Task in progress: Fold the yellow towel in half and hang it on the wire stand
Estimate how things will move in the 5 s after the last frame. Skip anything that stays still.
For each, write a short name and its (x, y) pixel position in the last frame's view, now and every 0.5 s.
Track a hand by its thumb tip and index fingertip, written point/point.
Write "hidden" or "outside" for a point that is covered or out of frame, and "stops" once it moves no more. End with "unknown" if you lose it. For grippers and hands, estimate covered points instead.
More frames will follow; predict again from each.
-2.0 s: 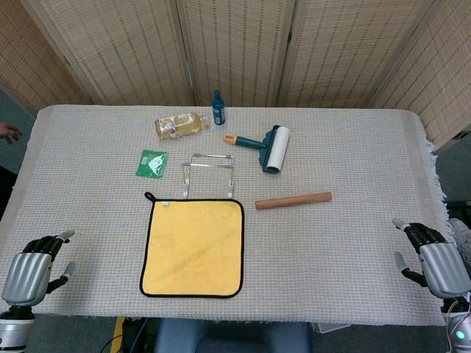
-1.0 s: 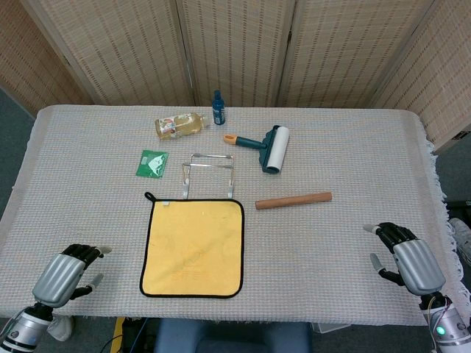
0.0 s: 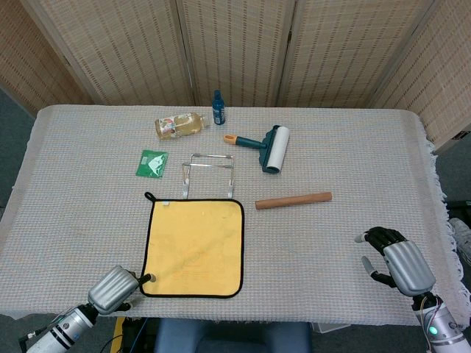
left robot hand: (138, 299)/(154, 279) (143, 298)/(157, 277) (148, 297)/(161, 276) (153, 294)/(165, 273) (154, 288)/(163, 272) (156, 282)/(160, 273) (155, 280)/(157, 273) (155, 281)/(157, 275) stops
right robot hand: (364, 257)/(355, 240) (365, 257)/(357, 240) (367, 257)/(359, 240) (369, 257)/(362, 240) (369, 257)/(362, 240) (366, 257)/(358, 239) (349, 263)/(340, 245) (297, 287)/(284, 266) (261, 302)/(244, 284) (241, 303)/(226, 289) (236, 298)/(222, 287)

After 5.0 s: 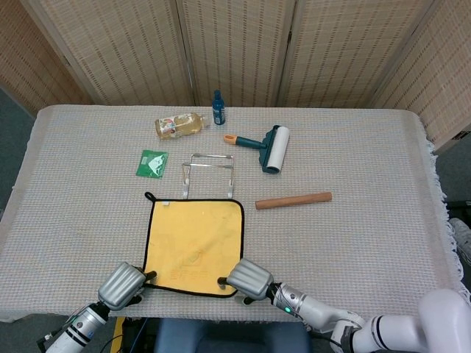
yellow and dark gray towel: (194, 246) (194, 246) (194, 245) (194, 240) (195, 234) (195, 229) (195, 226) stops
left robot hand: (152, 283)/(155, 277) (152, 282)/(154, 277) (150, 281)/(152, 275) (152, 273)/(154, 267) (160, 255)/(162, 248) (163, 234)/(165, 226) (163, 219)/(165, 212) (160, 212)/(163, 198) (155, 211)/(159, 180) (147, 208)/(149, 170) (135, 211)/(137, 171)
right robot hand: (235, 298)/(222, 287) (230, 297)/(219, 287) (226, 292)/(219, 284) (227, 279)/(222, 272) (229, 257)/(225, 249) (227, 239)/(223, 231) (224, 228)/(220, 220) (223, 222)/(220, 214) (224, 216)/(221, 209) (226, 211)/(219, 199) (230, 209)/(220, 190)

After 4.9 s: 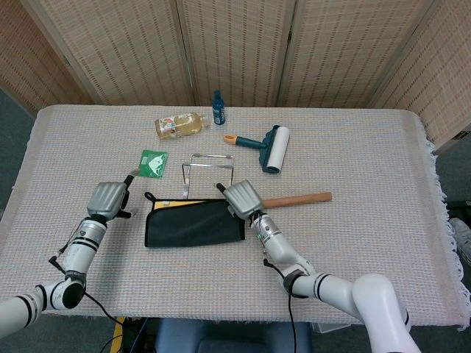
yellow and dark gray towel: (195, 223) (195, 223) (195, 223) (194, 223) (194, 222) (198, 217) (219, 204) (224, 183) (208, 174) (203, 170) (203, 176)
left robot hand: (137, 210)/(138, 171) (130, 213)/(132, 173) (124, 217)/(125, 176) (120, 219)/(121, 178) (116, 221)/(116, 179) (112, 223)/(111, 180) (110, 229)/(111, 187) (107, 234)/(108, 191) (106, 238)/(108, 195) (104, 241)/(105, 198) (104, 242)/(105, 199)
right robot hand: (229, 207)/(218, 185) (235, 214)/(226, 204) (239, 221)/(231, 212) (236, 221)/(229, 213) (232, 218)/(226, 212) (235, 208)/(228, 201) (237, 185)/(232, 175) (230, 163)/(225, 152) (206, 142)/(201, 131) (197, 133)/(192, 122) (206, 134)/(196, 104)

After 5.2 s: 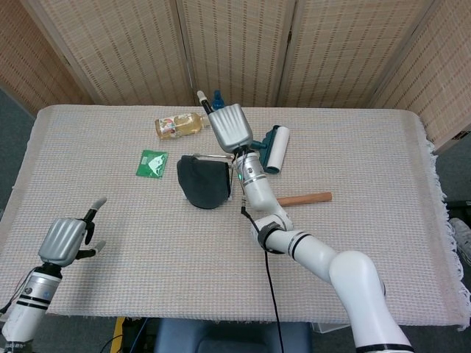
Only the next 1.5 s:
left robot hand: (105, 242)/(106, 199) (102, 241)/(102, 197) (95, 239)/(93, 195) (83, 246)/(79, 202)
right robot hand: (213, 135)/(199, 93) (245, 146)/(232, 106) (291, 171)/(280, 143) (342, 207)/(333, 180)

